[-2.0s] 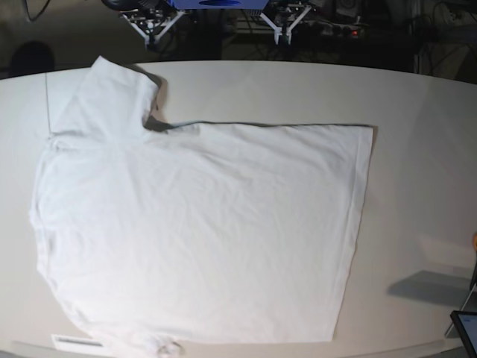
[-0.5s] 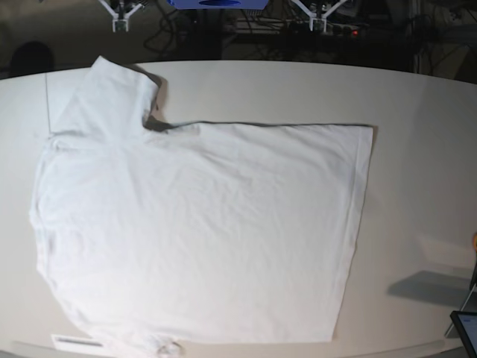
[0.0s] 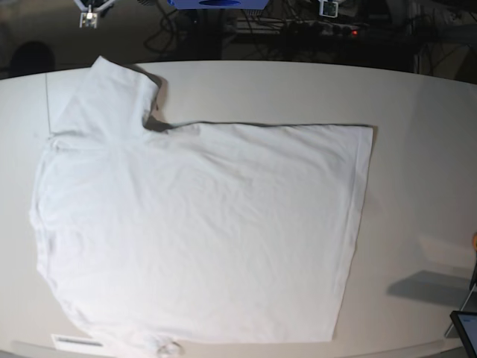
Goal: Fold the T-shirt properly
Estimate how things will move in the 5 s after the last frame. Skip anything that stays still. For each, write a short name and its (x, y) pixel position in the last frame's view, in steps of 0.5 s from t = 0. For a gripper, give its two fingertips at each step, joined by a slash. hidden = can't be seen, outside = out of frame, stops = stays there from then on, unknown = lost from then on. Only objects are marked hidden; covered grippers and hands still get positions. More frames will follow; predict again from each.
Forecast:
robot's left gripper: (321, 15)/(321, 15) (333, 47)/(333, 47) (339, 76)/(339, 76) (341, 94)/(340, 94) (359, 99)/(343, 98) (381, 103)/(365, 103) (381, 109)/(365, 109) (377, 99)/(356, 104) (375, 110)/(357, 118) (368, 123)/(352, 132) (348, 136)/(330, 144)
robot's right gripper: (105, 15)/(103, 15) (59, 51)/(58, 51) (93, 76)/(91, 76) (72, 80)/(45, 80) (84, 79)/(61, 77) (105, 87)/(84, 86) (106, 81)/(101, 81) (105, 79)/(104, 79) stops

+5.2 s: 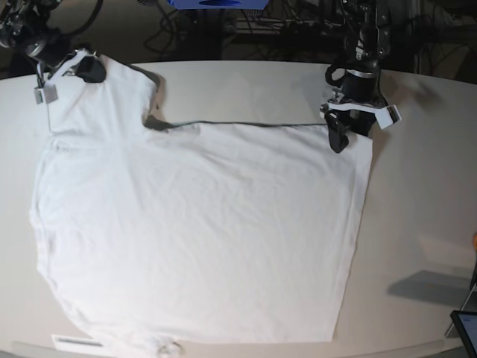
white T-shirt: (192, 222) (193, 222) (193, 222) (194, 219) (196, 214) (198, 209) (198, 214) (200, 223) (205, 237) (205, 246) (204, 247)
robot's left gripper: (348, 135)/(331, 142) (368, 125)/(352, 134) (365, 130)/(349, 139) (343, 134)/(339, 136) (342, 128)/(341, 128) (346, 114)/(345, 115) (349, 123)/(348, 123) (361, 148)/(360, 149) (375, 182)/(375, 182) (377, 193)/(376, 194) (363, 188)/(362, 189)
robot's right gripper: (105, 78)/(104, 78) (105, 78)/(104, 78) (120, 79)/(120, 79) (120, 79)/(120, 79) (103, 72)/(103, 72) (99, 79)/(99, 79) (87, 116)/(87, 116) (84, 154)/(83, 154) (81, 193)/(81, 193) (87, 219)/(87, 219) (82, 211)/(82, 211)

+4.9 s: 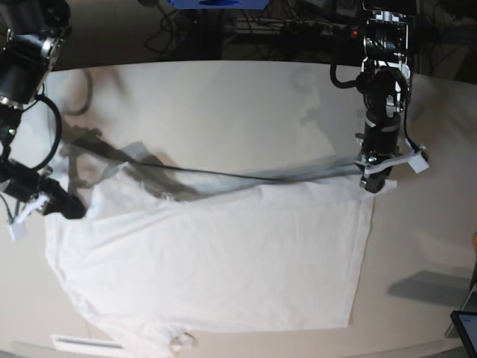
robot's left gripper: (365, 190)/(365, 191) (346, 180)/(345, 181) (350, 196)/(349, 197) (354, 207)/(354, 208) (355, 207)/(355, 208) (356, 214)/(356, 215) (356, 202)/(356, 203) (359, 220)/(358, 221) (364, 212)/(359, 224) (381, 223)/(359, 233) (376, 179)/(374, 180)
robot's right gripper: (85, 215)/(85, 215) (55, 235)/(55, 235) (83, 244)/(83, 244) (82, 255)/(82, 255) (79, 257)/(78, 256) (84, 263)/(83, 263) (96, 269)/(95, 268) (97, 270)/(96, 269) (110, 291)/(89, 278) (92, 269)/(69, 262) (67, 218)/(57, 216)

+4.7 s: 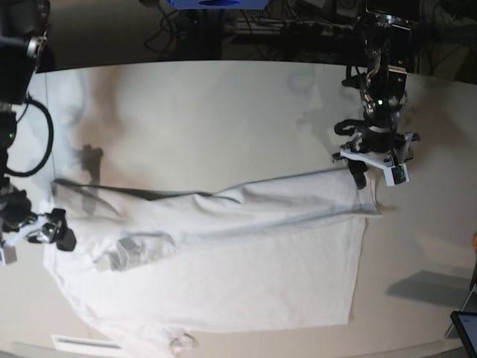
robot's left gripper: (379, 177)/(354, 183) (368, 187)/(367, 187) (369, 194)/(369, 194) (371, 179)/(371, 179) (374, 183)/(374, 183) (364, 186)/(364, 186) (369, 188)/(369, 188) (366, 196)/(366, 196) (361, 198)/(361, 198) (356, 173)/(356, 173) (362, 190)/(362, 190)
robot's right gripper: (77, 248)/(50, 241) (70, 207)/(68, 207) (85, 204)/(84, 204) (69, 203)/(45, 199) (72, 198)/(52, 195) (61, 192)/(60, 192) (54, 195)/(53, 195) (58, 221)/(39, 221) (85, 203)/(69, 204) (75, 204)/(74, 204) (75, 203)/(75, 203)

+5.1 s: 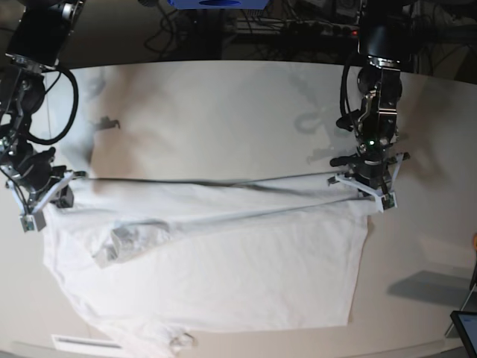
white T-shirt: (203, 253) (203, 253) (204, 256) (204, 257) (204, 257) (204, 257) (207, 256) (210, 254) (211, 254) (213, 254) (215, 254)
robot's left gripper: (360, 188)/(360, 188) (354, 214)/(354, 214) (357, 226)/(357, 226) (373, 223)/(373, 223) (379, 166)/(379, 166) (379, 208)/(379, 208) (357, 197)/(357, 197) (367, 193)/(367, 193) (367, 193)/(367, 193) (371, 189)/(371, 189) (375, 187)/(375, 187)
robot's right gripper: (75, 203)/(75, 203) (75, 203)/(75, 203) (76, 198)/(76, 198) (89, 185)/(88, 185) (160, 167)/(160, 168) (147, 197)/(147, 198) (93, 223)/(73, 224) (91, 221)/(71, 220) (90, 212)/(87, 213) (86, 226)/(85, 226) (82, 232)/(80, 232)

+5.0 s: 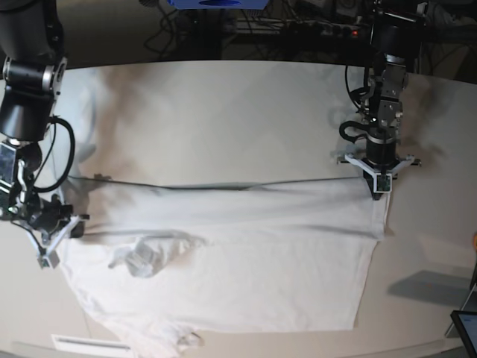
white T-shirt: (215, 254) (218, 256) (222, 255) (225, 253) (229, 250) stops
robot's left gripper: (375, 187)/(375, 187) (375, 187)/(375, 187) (387, 185)/(387, 185) (387, 186)/(387, 186) (395, 186)/(395, 186) (396, 197)/(396, 197) (398, 188)/(398, 188) stops
robot's right gripper: (82, 232)/(80, 232) (88, 242)/(86, 242) (91, 236)/(89, 236) (88, 230)/(85, 230) (58, 233)/(46, 233) (76, 192)/(63, 192) (85, 194)/(72, 194) (73, 199)/(59, 200) (91, 194)/(76, 196) (102, 177)/(89, 178) (97, 181)/(97, 181)

